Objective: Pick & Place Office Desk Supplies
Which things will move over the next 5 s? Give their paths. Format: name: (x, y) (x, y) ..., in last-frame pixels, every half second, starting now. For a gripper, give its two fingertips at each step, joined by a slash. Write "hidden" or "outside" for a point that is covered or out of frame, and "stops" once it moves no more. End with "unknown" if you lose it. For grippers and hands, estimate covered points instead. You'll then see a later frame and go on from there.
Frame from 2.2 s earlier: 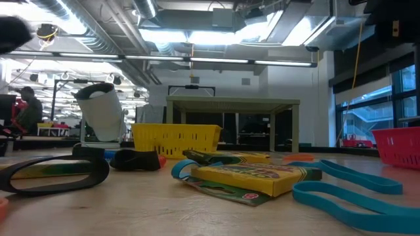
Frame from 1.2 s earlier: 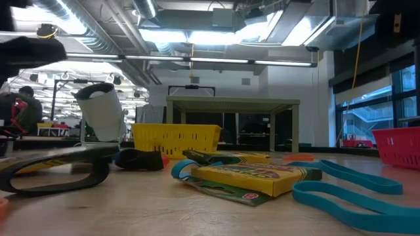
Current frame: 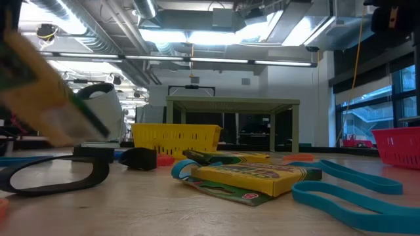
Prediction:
yellow crayon box: (45, 95) (18, 66) hidden hidden hidden hidden hidden hidden hidden hidden hidden
left gripper: (3, 56)/(10, 46) outside outside outside outside outside outside outside outside outside (37, 64)/(50, 65)

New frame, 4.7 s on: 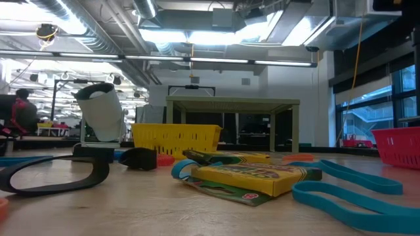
black rubber band loop: (54, 176) (54, 176) (54, 176) (56, 175) (56, 167) (157, 43) (180, 79) hidden hidden hidden hidden
left gripper: outside (37, 64)/(50, 65) (76, 118)/(85, 117) (66, 190)/(72, 185) (69, 190)/(73, 187) (163, 52)/(168, 52) (180, 84)/(184, 84) (179, 105)/(184, 105) (175, 124)/(180, 123) (159, 132)/(164, 131) (126, 124)/(130, 123)

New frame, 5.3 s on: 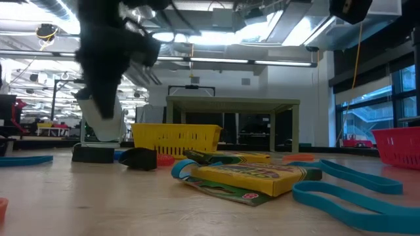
blue scissors: (114, 155) (114, 155) (114, 155) (114, 155) (113, 153) (107, 111) hidden hidden hidden hidden hidden
left gripper: (106, 119)/(110, 118) (109, 138)/(113, 137) (111, 152)/(115, 150) (111, 161)/(116, 158) (110, 157)/(114, 156) (114, 113)/(118, 111) outside outside outside outside outside

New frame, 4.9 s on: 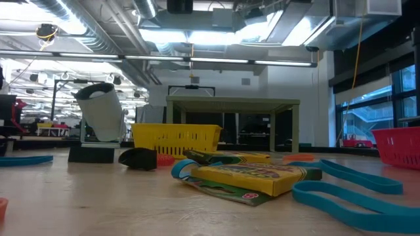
blue scissors: hidden hidden hidden hidden (343, 39) (391, 67) (417, 108) hidden hidden hidden hidden
left gripper: outside outside outside outside (200, 4)/(205, 3) (176, 31)/(181, 23) (173, 33)/(177, 24) (174, 33)/(179, 24) (180, 43)/(186, 34) (193, 72)/(201, 63) (193, 69)/(199, 59)
right gripper: outside outside outside outside (352, 31)/(355, 36) (396, 47)/(400, 52) outside outside outside outside outside

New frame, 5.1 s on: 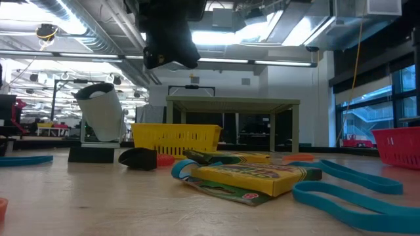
left gripper: (193, 68)/(199, 58) (190, 64)/(195, 52) (190, 64)/(195, 52) (190, 61)/(194, 49) (194, 57)/(198, 45) (199, 35)/(205, 31) outside outside outside outside (179, 66)/(187, 62)

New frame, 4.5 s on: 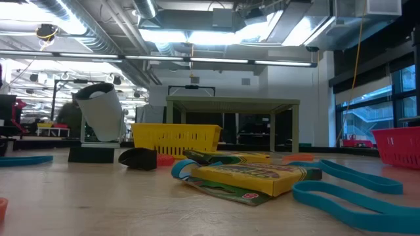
wide black rubber band: (91, 155) (91, 155) (91, 155) (91, 155) (91, 155) (91, 155) (90, 155) (88, 155) (89, 143) (105, 129) (144, 122)
left gripper: outside (179, 66)/(187, 62) (174, 96)/(186, 93) (178, 134)/(193, 134) (159, 119)/(163, 117) (108, 107)/(120, 108) (99, 131)/(108, 131) (90, 154)/(97, 153) (87, 152)/(93, 150) (105, 137)/(111, 135) (147, 128)/(152, 127)

